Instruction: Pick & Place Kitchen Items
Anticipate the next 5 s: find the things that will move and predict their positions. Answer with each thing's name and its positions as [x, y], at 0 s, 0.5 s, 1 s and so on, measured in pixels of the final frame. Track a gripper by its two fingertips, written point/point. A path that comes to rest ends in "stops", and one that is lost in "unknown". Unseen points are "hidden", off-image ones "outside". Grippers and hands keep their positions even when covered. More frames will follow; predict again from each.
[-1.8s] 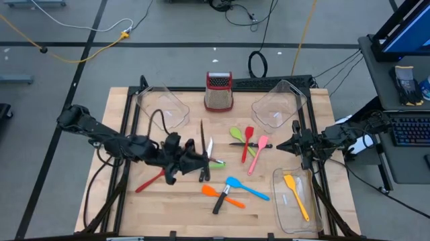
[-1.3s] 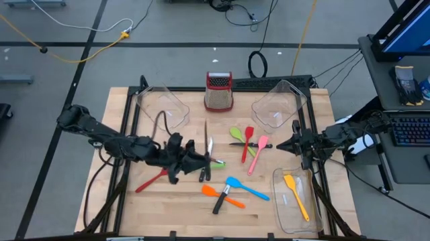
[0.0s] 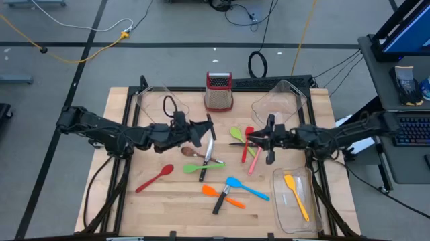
black-handled slim knife: [209, 117] [208, 111] [220, 110] [228, 110] [231, 110] [231, 110] [235, 105] [247, 97] [277, 86] [280, 89] [279, 95]
robot's left gripper: [212, 121]/[213, 122] [213, 115]/[214, 116] [222, 114]/[224, 115] [233, 117]/[235, 118] [233, 117]/[234, 118] [233, 117]/[236, 121] [229, 118]/[236, 127] [209, 112]/[218, 120] [199, 110]/[209, 117] [195, 99]/[205, 106] [198, 93]/[206, 101]
robot's right gripper: [246, 137]/[246, 134] [236, 136]/[237, 128] [225, 132]/[228, 120] [225, 128]/[229, 116] [227, 122]/[229, 118] [227, 121]/[229, 119] [229, 119]/[230, 116] [244, 106]/[246, 104] [272, 99]/[274, 98] [275, 106]/[277, 106] [278, 111]/[281, 111]

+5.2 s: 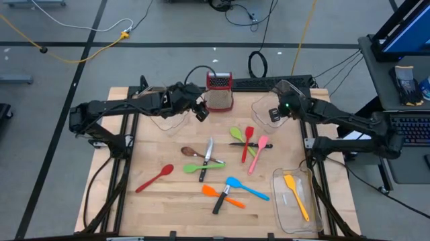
black-handled slim knife: [279, 96] [273, 100] [277, 102] [276, 106] [276, 109] [275, 111] stops
robot's left gripper: [199, 93]/[207, 101] [203, 95]/[210, 103] [205, 94]/[211, 102] [206, 95]/[213, 103] [208, 97]/[214, 105] [209, 100]/[215, 108] [209, 101]/[215, 109] [209, 101]/[215, 109] [209, 101]/[215, 109] [209, 100]/[215, 109] [212, 107]/[217, 115]
robot's right gripper: [279, 106]/[282, 105] [284, 102]/[285, 99] [296, 104]/[297, 101] [300, 100]/[300, 97] [297, 97]/[296, 95] [288, 104]/[287, 102] [290, 108]/[289, 106] [288, 109]/[287, 105] [288, 110]/[287, 106] [290, 102]/[289, 98] [290, 97]/[291, 92]

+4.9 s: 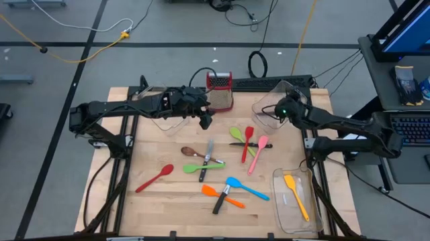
green silicone spatula: [202, 167] [202, 167] [202, 167] [202, 167] [202, 167] [202, 167] [202, 167] [200, 164] [199, 154] [206, 140] [214, 133]
robot's left gripper: [211, 104]/[217, 112] [215, 122]/[219, 131] [213, 146]/[217, 156] [213, 164]/[216, 175] [215, 162]/[218, 173] [216, 159]/[218, 169] [212, 161]/[214, 170] [213, 164]/[213, 165] [209, 151]/[210, 152] [219, 134]/[219, 135] [223, 119]/[223, 119]
robot's right gripper: [290, 97]/[290, 93] [283, 100]/[286, 96] [262, 117]/[264, 112] [258, 129]/[258, 124] [257, 131]/[258, 125] [258, 131]/[258, 125] [258, 131]/[258, 125] [258, 131]/[259, 125] [257, 130]/[258, 124] [256, 132]/[255, 127] [247, 142]/[247, 136]

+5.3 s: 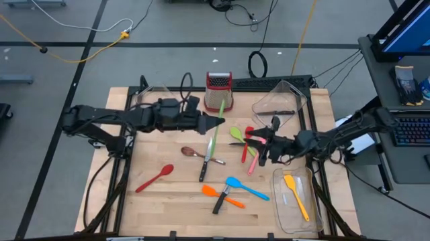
green silicone spatula: [217, 130] [224, 136] [230, 141] [230, 141] [229, 141] [228, 140] [229, 139] [230, 138] [233, 138] [238, 133] [242, 129]
robot's left gripper: [225, 120]/[225, 120] [232, 129]/[233, 129] [240, 130]/[240, 130] [238, 129]/[238, 129] [240, 135]/[240, 134] [239, 132]/[240, 132] [240, 133]/[240, 132] [241, 129]/[241, 129] [244, 131]/[245, 130] [245, 128]/[246, 127] [243, 117]/[245, 115]
robot's right gripper: [244, 138]/[245, 133] [238, 136]/[239, 133] [231, 139]/[232, 137] [232, 140]/[232, 137] [232, 138]/[232, 135] [232, 139]/[232, 137] [231, 138]/[231, 136] [230, 138]/[230, 136] [229, 138]/[229, 137] [232, 134]/[232, 133] [235, 132]/[235, 131]

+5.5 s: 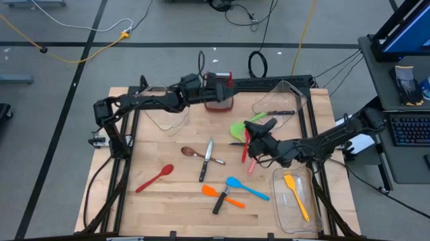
green silicone spatula: [247, 124] [263, 124] [276, 125] [277, 131] [270, 142] [262, 153] [261, 166] [288, 188] [300, 196] [299, 197] [295, 197]
robot's left gripper: [239, 91]/[241, 90] [237, 87]/[239, 89] [235, 111]/[238, 119] [218, 126]/[222, 138] [215, 136]/[218, 148] [215, 142]/[218, 154] stops
robot's right gripper: [244, 122]/[245, 121] [267, 110]/[267, 110] [274, 118]/[275, 118] [276, 129]/[276, 128] [272, 144]/[273, 143] [247, 157]/[247, 156] [257, 163]/[257, 163] [282, 184]/[283, 184] [298, 190]/[299, 190] [293, 193]/[293, 193] [290, 194]/[291, 194]

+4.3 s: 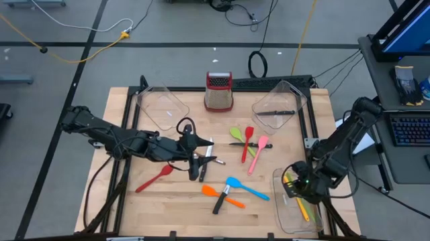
green silicone spatula: [300, 197] [297, 197] [292, 199] [289, 200] stops
robot's left gripper: [215, 144]/[217, 157] [215, 144]/[218, 157] [215, 144]/[218, 157] [215, 144]/[218, 157] [215, 152]/[215, 166] [214, 150]/[216, 162] [219, 143]/[222, 154] [230, 137]/[234, 147] [243, 132]/[250, 142] [246, 135]/[254, 141] [242, 140]/[251, 144]
robot's right gripper: [295, 191]/[296, 191] [292, 192]/[292, 192] [289, 194]/[291, 194] [286, 201]/[289, 201] [288, 206]/[288, 206] [277, 188]/[277, 188] [274, 160]/[274, 160] [278, 151]/[278, 151] [284, 141]/[284, 141] [290, 137]/[290, 137] [290, 137]/[290, 137]

